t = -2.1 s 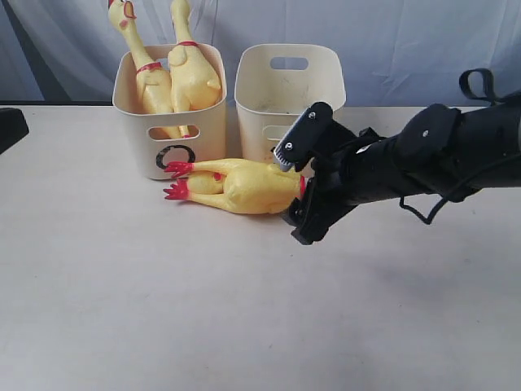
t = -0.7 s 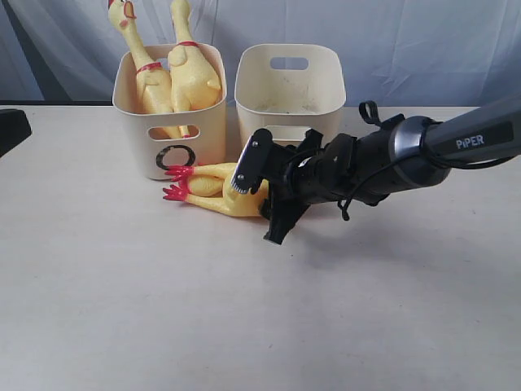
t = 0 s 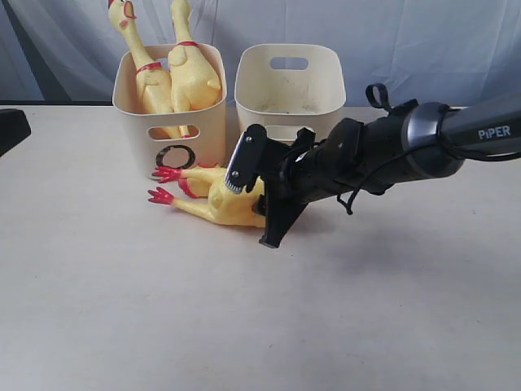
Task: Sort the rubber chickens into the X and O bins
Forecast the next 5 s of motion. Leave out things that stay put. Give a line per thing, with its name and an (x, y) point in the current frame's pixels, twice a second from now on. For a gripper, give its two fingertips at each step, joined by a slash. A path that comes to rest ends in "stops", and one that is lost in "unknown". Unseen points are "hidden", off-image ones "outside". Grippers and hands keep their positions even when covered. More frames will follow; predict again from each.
headless rubber chicken body: (228, 196) (212, 179) (222, 113) (253, 31) (272, 17) (280, 37) (283, 51) (287, 87) (291, 127) stops
robot's right gripper: (257, 210)/(267, 181) (247, 205)/(258, 176) (244, 115)/(266, 89) (286, 48)/(317, 25) (286, 50)/(316, 37) (296, 84)/(325, 77) (294, 86)/(321, 79) (290, 87)/(324, 78) (239, 75)/(271, 57) (222, 183)/(228, 147) (215, 188)/(219, 153)

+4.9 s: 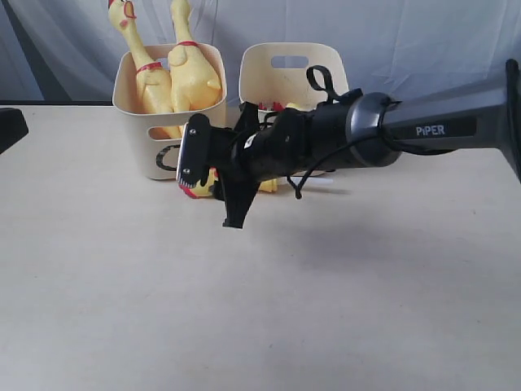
rubber chicken head with white tube: (243, 181) (243, 181) (243, 181) (243, 181) (243, 181) (243, 181) (243, 181) (242, 181) (240, 179) (227, 182) (221, 46)
robot's right gripper: (214, 191)/(218, 155) (220, 196)/(220, 162) (222, 200)/(222, 167) (233, 190)/(235, 157) (235, 191)/(237, 159) (241, 188)/(243, 156) (243, 195)/(245, 163) (242, 188)/(243, 170) (240, 184)/(242, 170) (228, 191)/(231, 176) (219, 61)/(231, 48)

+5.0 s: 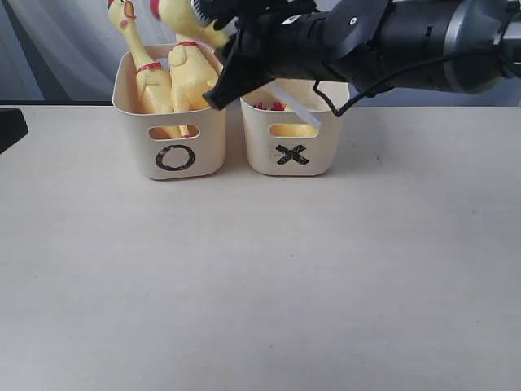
rubber chicken head with white tube: (221, 46) (273, 18) hidden hidden (283, 47) (279, 78) (278, 85) stops
robot's left gripper: (21, 120)/(22, 120) (21, 120)/(22, 120) (24, 121)/(25, 121) (25, 121)/(25, 121) (25, 122)/(26, 122) (26, 122)/(26, 122) (26, 122)/(26, 122) (29, 133)/(29, 133) (31, 143)/(32, 144) (27, 140)/(27, 140) outside
robot's right gripper: (219, 61)/(231, 48) (260, 10)/(275, 1) (267, 8)/outside (281, 30)/(294, 24) (278, 56)/(298, 46) (276, 49)/(301, 37) outside (364, 9)/(364, 9) (435, 27)/(435, 27) (439, 31)/(439, 31) outside

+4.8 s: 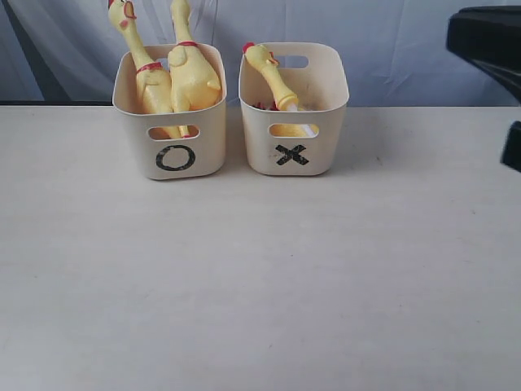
robot's right gripper: (460, 25)/(461, 25) outside outside outside outside outside outside outside outside outside outside

